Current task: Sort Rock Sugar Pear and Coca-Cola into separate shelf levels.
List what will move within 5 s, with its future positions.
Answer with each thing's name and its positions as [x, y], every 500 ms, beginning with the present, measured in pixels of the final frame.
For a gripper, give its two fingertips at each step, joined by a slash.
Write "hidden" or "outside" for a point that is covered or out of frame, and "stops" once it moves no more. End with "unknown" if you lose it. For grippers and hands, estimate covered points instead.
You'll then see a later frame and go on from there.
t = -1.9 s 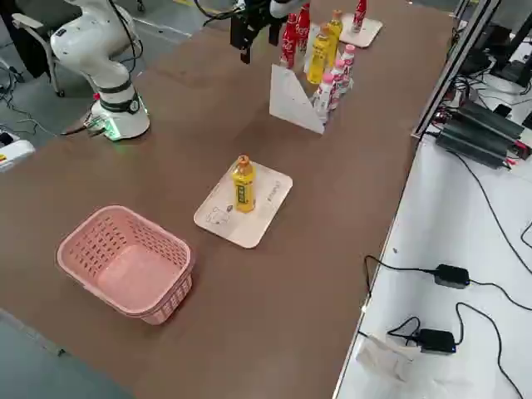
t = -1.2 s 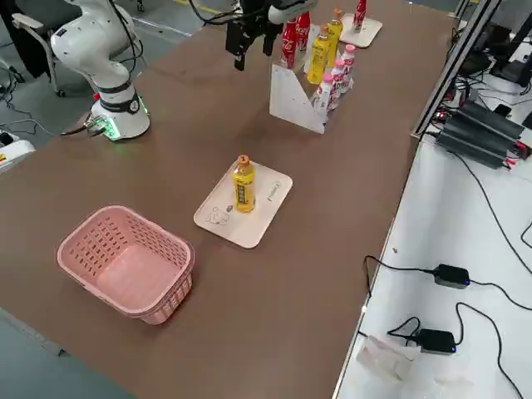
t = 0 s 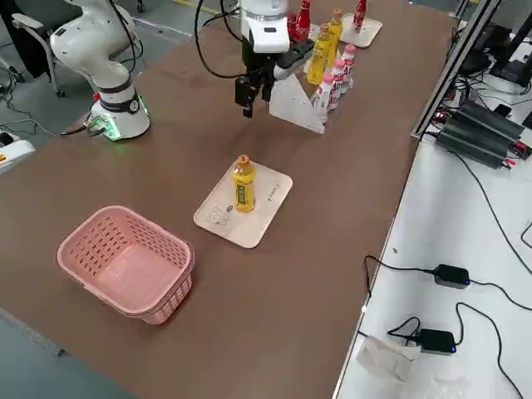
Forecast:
yellow pear drink bottle: [244, 185] [244, 185] [244, 185] [244, 185] [244, 185] [245, 182] [250, 168] [255, 153] [269, 127] [297, 81] [318, 45]
red Coca-Cola bottle: [360, 13] [360, 13] [362, 10] [363, 7] hidden hidden hidden hidden [316, 6] [315, 10] [314, 14]
robot's left gripper: [377, 0]/outside [371, 5]/outside [370, 6]/[371, 3] outside outside outside outside outside [324, 1]/outside [322, 9]/[320, 4] [328, 8]/[327, 4]
robot's right gripper: [249, 114]/[266, 100] [247, 153]/[260, 137] [242, 164]/[254, 147] [240, 168]/[250, 150] [240, 173]/[249, 156] [241, 171]/[248, 159] [242, 170]/[247, 162] [248, 157]/[253, 149] [271, 96]/[274, 88] [304, 32]/[306, 25] [323, 15]/[325, 9]

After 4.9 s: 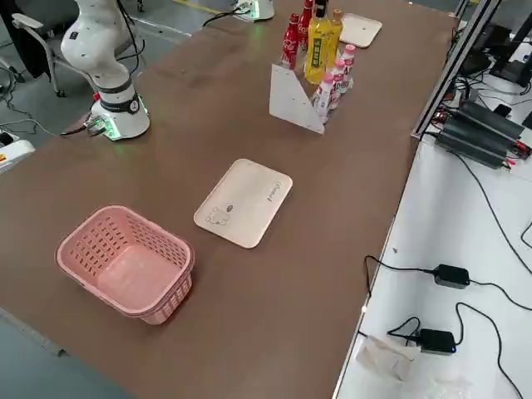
yellow pear drink bottle: [318, 45] [318, 46] [317, 50] [313, 55] [312, 60] [311, 65] stops
robot's left gripper: [328, 8]/[326, 4] [330, 9]/[328, 2] outside outside outside outside outside outside stops
robot's right gripper: [320, 17]/[323, 10] [324, 18]/[326, 12] [322, 23]/[325, 17] [317, 32]/[320, 27] [315, 37]/[318, 32] [314, 42]/[318, 36] [308, 47]/[311, 42] [308, 48]/[313, 41] [308, 48]/[317, 36] [319, 53]/[336, 34] [303, 92]/[316, 71]

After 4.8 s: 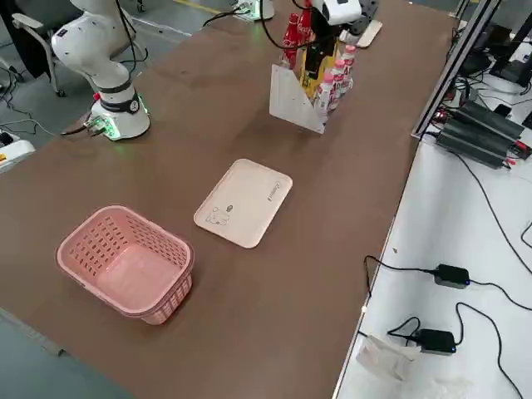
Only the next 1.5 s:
robot's right gripper: [314, 78]/[328, 56] [278, 97]/[292, 75] [254, 73]/[275, 55] [249, 67]/[272, 51]

